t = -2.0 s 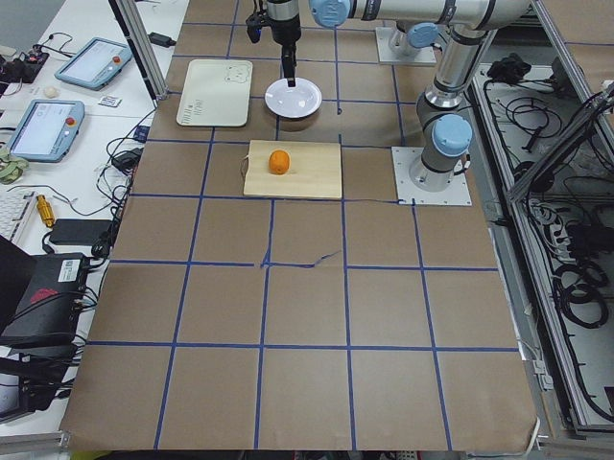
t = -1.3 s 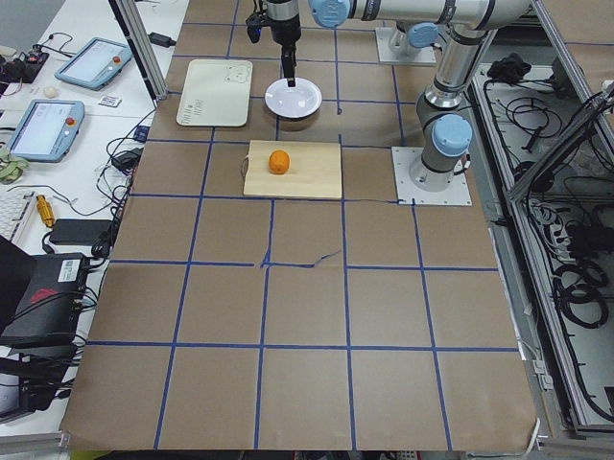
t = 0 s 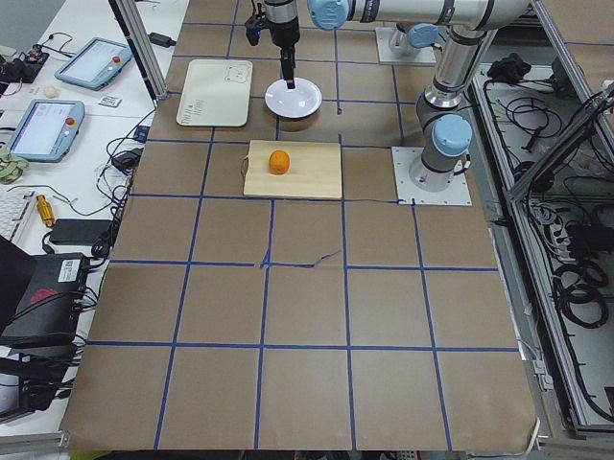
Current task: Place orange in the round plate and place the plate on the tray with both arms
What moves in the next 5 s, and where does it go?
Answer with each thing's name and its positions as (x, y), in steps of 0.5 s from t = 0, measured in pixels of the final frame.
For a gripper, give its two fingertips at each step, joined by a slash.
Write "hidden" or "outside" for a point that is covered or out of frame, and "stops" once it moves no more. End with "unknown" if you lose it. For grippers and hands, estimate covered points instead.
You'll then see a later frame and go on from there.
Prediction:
orange: (279, 162) (279, 162) (279, 162) (279, 162) (279, 162) (279, 162) (279, 162) (278, 161) (277, 154) (274, 117) (275, 87)
robot's left gripper: (292, 89)/(293, 70) (293, 92)/(293, 73) (298, 104)/(294, 86) (283, 136)/(276, 117) (279, 154)/(274, 134) (275, 165)/(276, 145) (275, 170)/(277, 149) (276, 172)/(278, 152) (273, 166)/(274, 150) (262, 128)/(259, 112) (279, 92)/(272, 78)

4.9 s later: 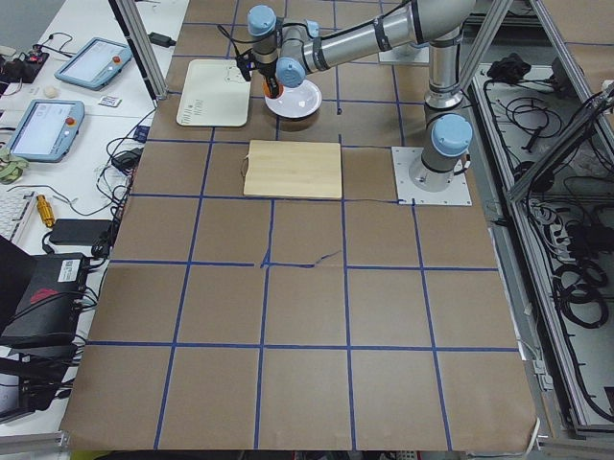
orange: (272, 87) (288, 85) (288, 88) (286, 91) stops
robot's left gripper: (275, 96)/(268, 81) (291, 92)/(283, 79) (293, 94)/(283, 79) (280, 95)/(272, 76) (268, 98)/(261, 80) (274, 108)/(262, 90) (275, 105)/(265, 86) (281, 96)/(277, 77) (287, 93)/(289, 75) stops
robot's right gripper: outside outside outside (273, 1)/outside (280, 24)/(283, 16) (291, 59)/(294, 54) (292, 79)/(298, 74) (295, 84)/(301, 79) (296, 87)/(302, 83) (298, 92)/(302, 88) (298, 92)/(300, 90)

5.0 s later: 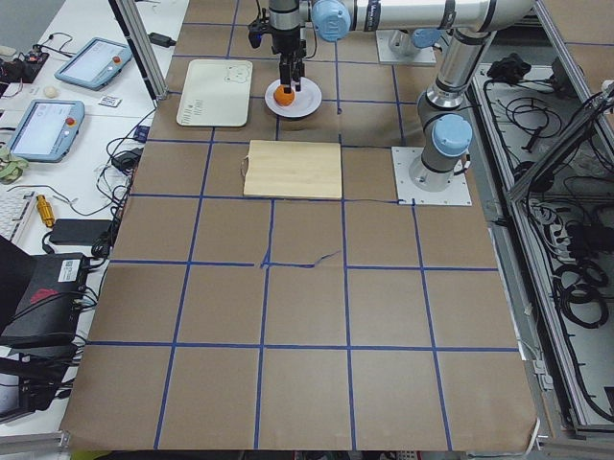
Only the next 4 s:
orange: (284, 95) (271, 86) (250, 77) (220, 72) (215, 82) stops
white round plate: (293, 98) (280, 87) (260, 77) (231, 72) (223, 83) stops
robot's right gripper: (298, 92)/(300, 90) (291, 85)/(291, 84) (269, 65)/(270, 65) (237, 66)/(238, 65) (232, 75)/(233, 75) (222, 64)/(227, 62) (222, 22)/(229, 13) outside outside

